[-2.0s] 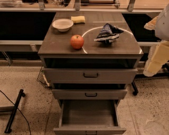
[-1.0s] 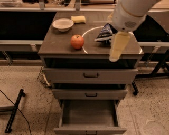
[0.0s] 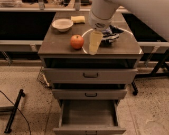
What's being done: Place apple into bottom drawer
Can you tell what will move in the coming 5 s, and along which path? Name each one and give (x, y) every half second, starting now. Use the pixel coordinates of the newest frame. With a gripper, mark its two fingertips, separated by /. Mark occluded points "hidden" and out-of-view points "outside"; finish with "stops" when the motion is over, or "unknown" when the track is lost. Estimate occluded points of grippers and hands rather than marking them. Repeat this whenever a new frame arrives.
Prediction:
robot gripper: (92, 54)/(91, 20) (85, 46)/(85, 19) (79, 42)/(79, 19) (75, 43)/(76, 21) (75, 47)/(76, 27) (74, 50)/(76, 30) (72, 49)/(74, 30) (72, 49)/(74, 30) (73, 50)/(75, 31) (73, 50)/(75, 31) (73, 49)/(75, 33)

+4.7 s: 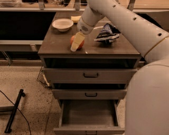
red apple: (77, 42) (77, 42) (77, 41) (78, 40) (82, 36) (82, 37) (82, 42) (92, 57) (96, 61) (99, 72) (101, 81)
robot gripper: (73, 50)/(75, 32) (73, 49)/(75, 33) (74, 48)/(75, 35) (75, 46)/(76, 35) (79, 42)/(80, 30) (79, 43)/(80, 31) (79, 49)/(80, 36) (89, 63)/(90, 50) (92, 67)/(93, 55) (96, 79)/(97, 66) (98, 88)/(99, 75)

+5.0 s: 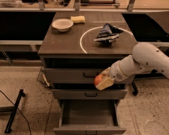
red apple: (101, 81) (102, 85) (103, 89) (103, 92) (102, 93) (102, 96) (101, 100) (102, 102) (102, 103) (102, 105) (104, 107)
robot gripper: (98, 88)/(99, 75) (99, 92)/(100, 79) (100, 96)/(101, 82) (101, 99)/(101, 85) (100, 100)/(100, 87) (100, 102)/(100, 89) (99, 107)/(98, 93) (101, 109)/(99, 95) (100, 110)/(99, 96) (101, 111)/(100, 98) (104, 113)/(101, 100)

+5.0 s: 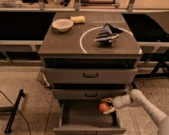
red apple: (104, 107) (106, 108) (109, 112) (111, 115) (109, 115) (106, 115) (104, 115) (101, 117) (100, 118) (99, 119) (98, 119)
robot gripper: (104, 113)/(101, 100) (106, 114)/(103, 102) (109, 118)/(106, 106) (111, 122)/(108, 109) (109, 122)/(107, 109) (105, 122)/(103, 109) (103, 122)/(102, 109) (100, 123)/(99, 111) (99, 123)/(98, 112) (98, 124)/(97, 111) (97, 125)/(97, 110)

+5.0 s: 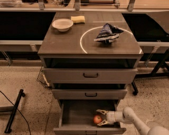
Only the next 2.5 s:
red apple: (98, 119) (90, 121) (82, 122) (83, 123) (83, 124) (83, 124)
robot gripper: (97, 125)/(97, 110) (99, 122)/(99, 110) (101, 119)/(101, 110) (105, 117)/(104, 110) (108, 114)/(108, 110) (111, 112)/(110, 110)

